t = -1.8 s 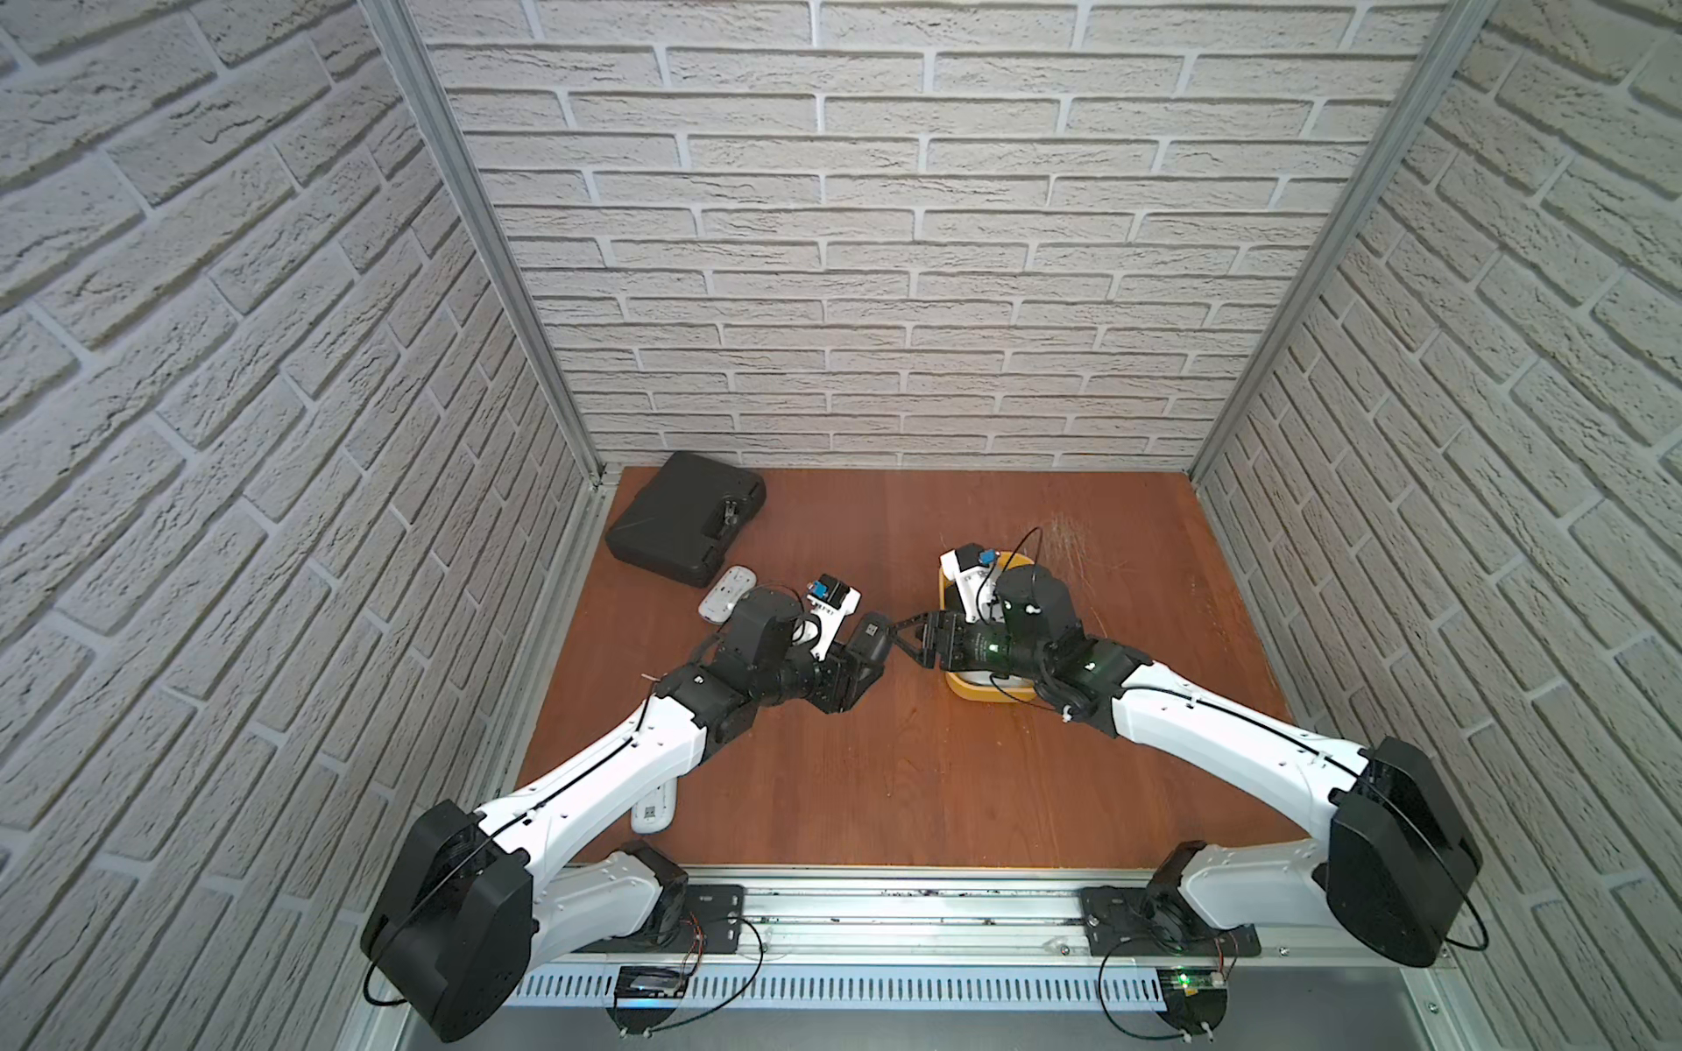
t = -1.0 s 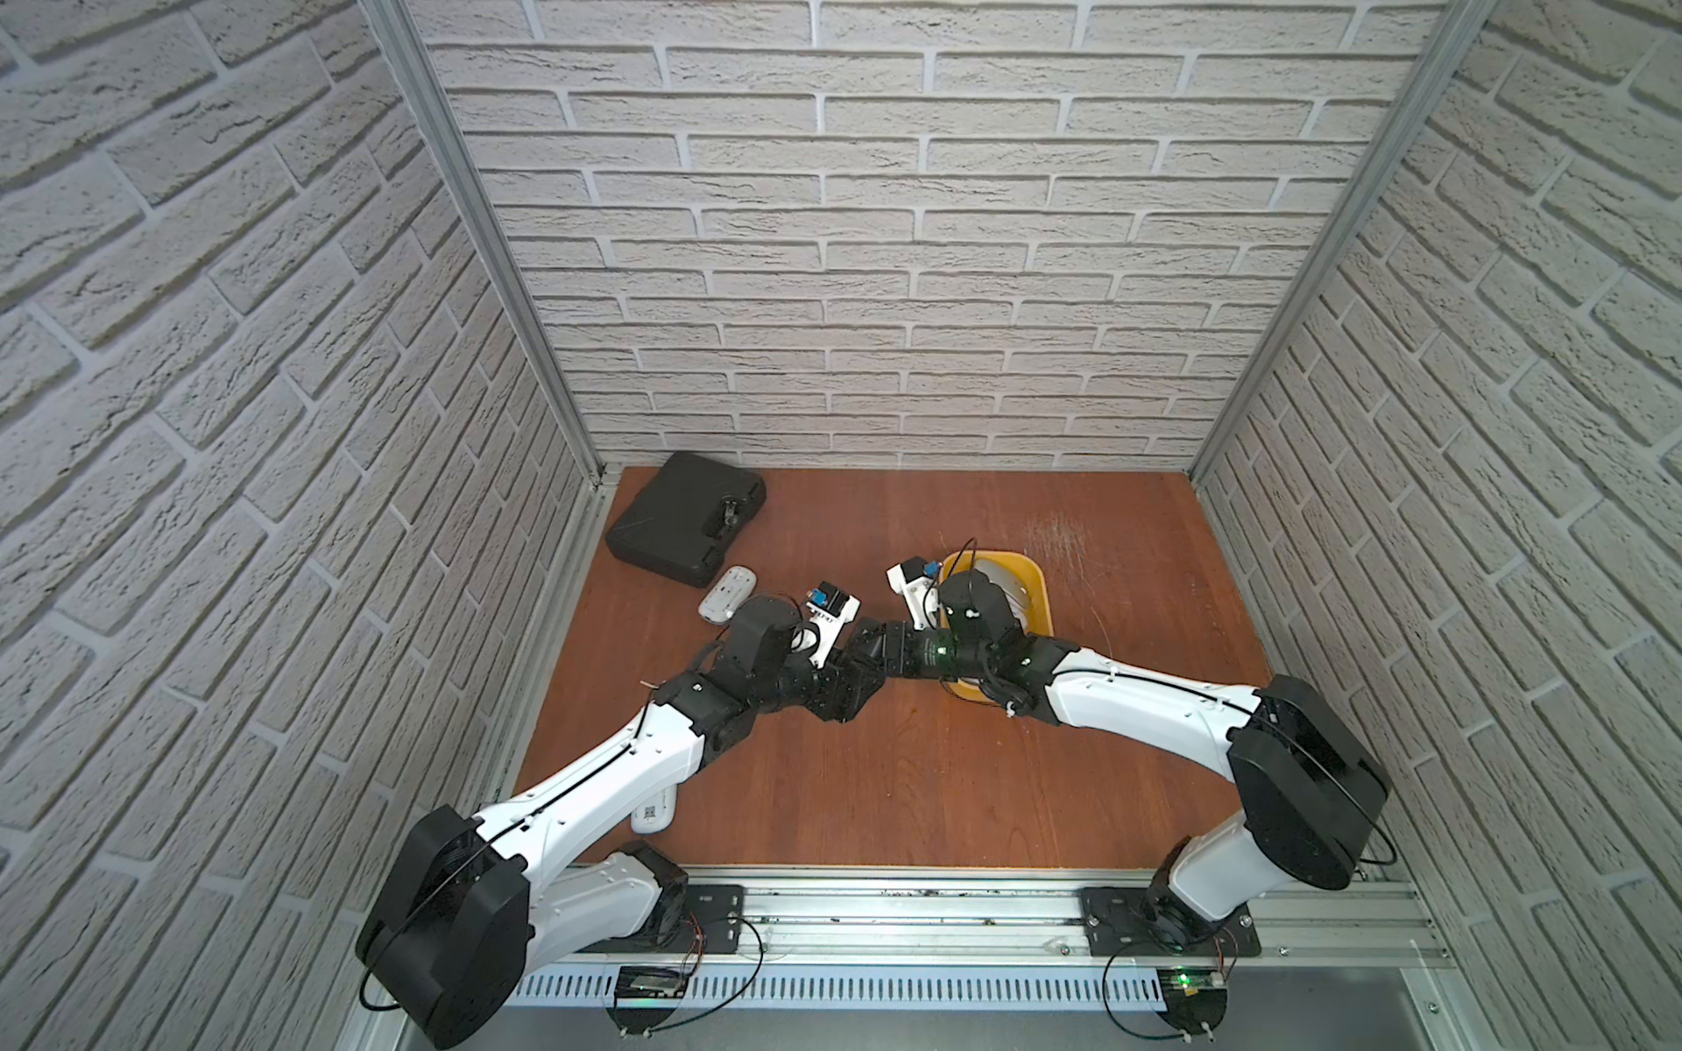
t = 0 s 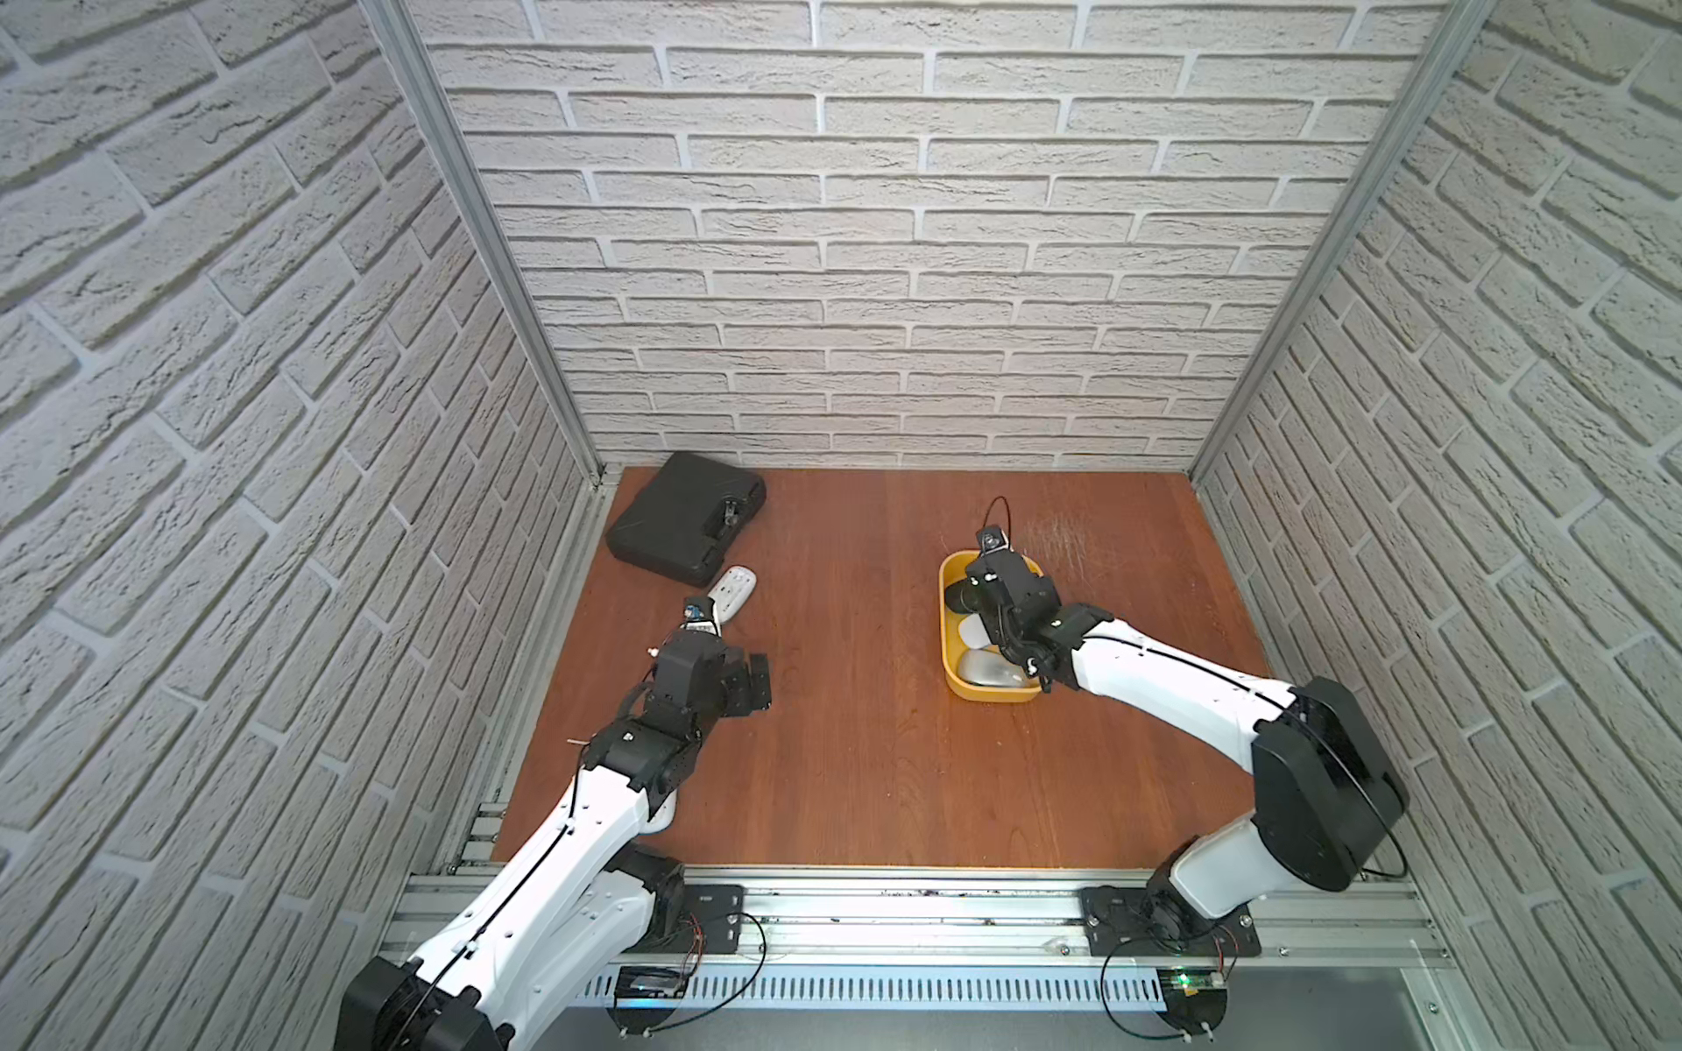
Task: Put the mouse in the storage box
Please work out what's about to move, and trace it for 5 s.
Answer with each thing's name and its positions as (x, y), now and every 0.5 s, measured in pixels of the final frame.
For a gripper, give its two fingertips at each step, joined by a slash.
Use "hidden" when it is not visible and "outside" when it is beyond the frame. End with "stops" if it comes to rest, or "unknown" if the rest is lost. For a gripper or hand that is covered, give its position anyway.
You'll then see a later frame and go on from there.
black computer mouse: (983, 602) hidden hidden hidden (1004, 638) stops
white computer mouse: (728, 594) (728, 594) (728, 594) (728, 594) (728, 594) (728, 594) (729, 595) (740, 594) (756, 590) (760, 590) (821, 609)
robot's left gripper: (695, 664)/(762, 659) (685, 675)/(753, 671) (685, 675)/(752, 671) (685, 677)/(752, 672) (688, 675)/(754, 670) (680, 612)/(738, 596) (699, 609)/(752, 595) (731, 602)/(779, 600) (739, 592)/(785, 596) (747, 592)/(782, 596) (799, 622)/(834, 632)
robot's right gripper: (1010, 590)/(1028, 584) (1002, 601)/(1016, 591) (995, 610)/(1013, 593) (978, 606)/(1015, 579) stops

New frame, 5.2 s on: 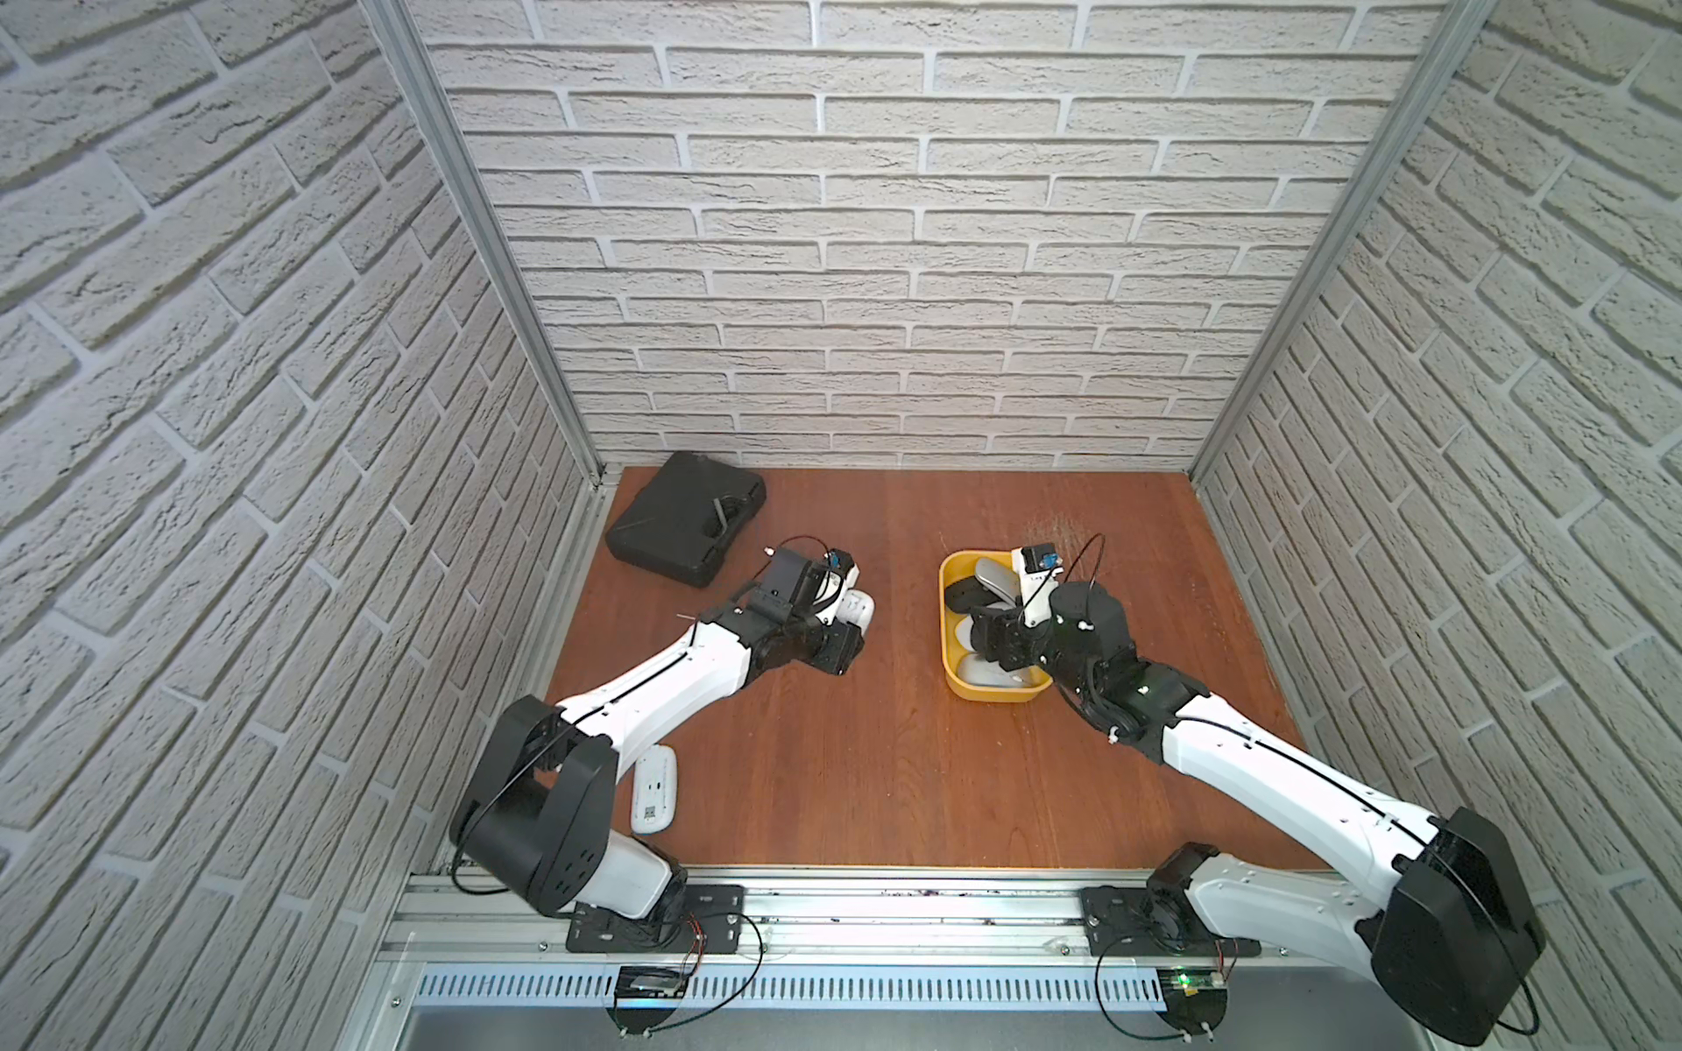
white computer mouse: (851, 617) (880, 638) (883, 638) (886, 638) (944, 597) (1020, 581) hidden hidden hidden (1007, 667) (1007, 667)
robot's left gripper: (827, 631)/(861, 646) (859, 648)/(889, 670) (863, 648)/(892, 671) (846, 639)/(895, 675) (794, 635)/(852, 660) (708, 653)/(774, 655) (703, 659)/(770, 661) (705, 663)/(771, 665) (703, 662)/(770, 664) (664, 632)/(735, 625) (593, 663)/(660, 642)
robot's right gripper: (974, 610)/(1017, 601) (904, 616)/(934, 622) (869, 638)/(884, 644) (872, 638)/(881, 641) (937, 580)/(950, 580) (1012, 590)/(1029, 586) (1003, 642)/(1018, 634) (996, 658)/(1013, 644) (971, 658)/(1003, 635) (1037, 599)/(1090, 591) (1116, 625)/(1167, 636)

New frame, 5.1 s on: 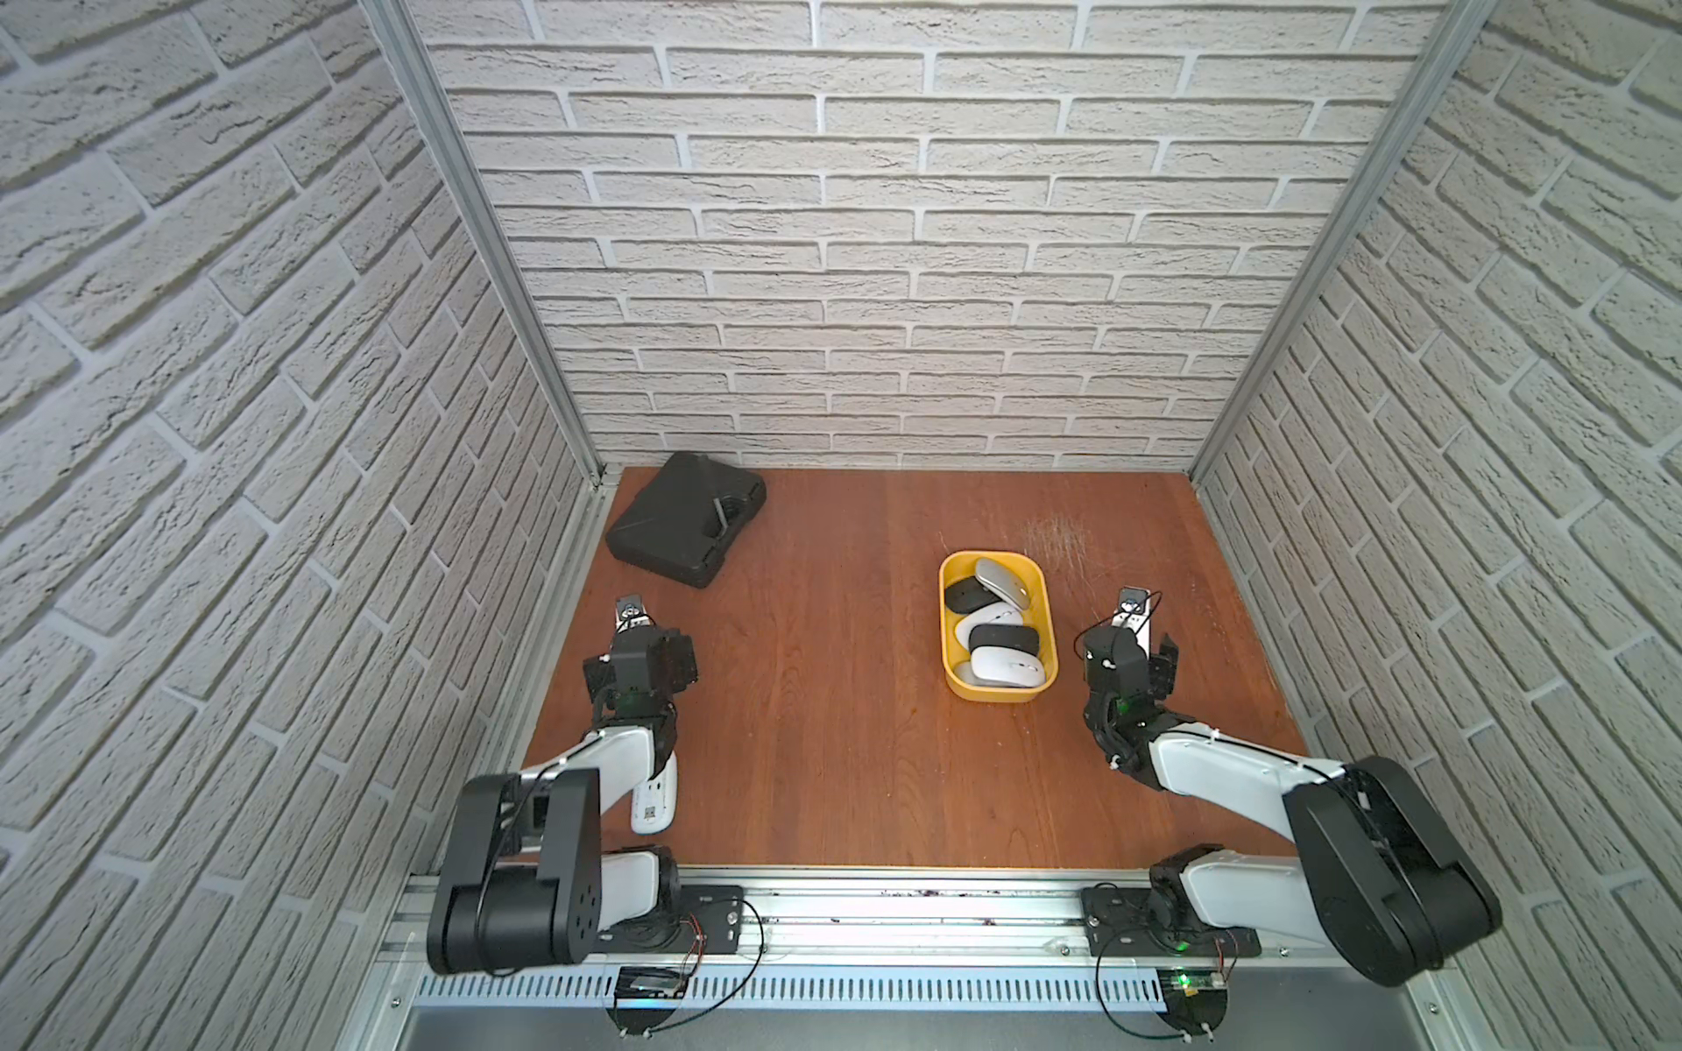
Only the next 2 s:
robot's left gripper: (604, 657)/(669, 641) (637, 622)/(700, 620) stops
robot's right gripper: (1112, 628)/(1162, 637) (1091, 615)/(1158, 623) (1079, 602)/(1143, 604) stops

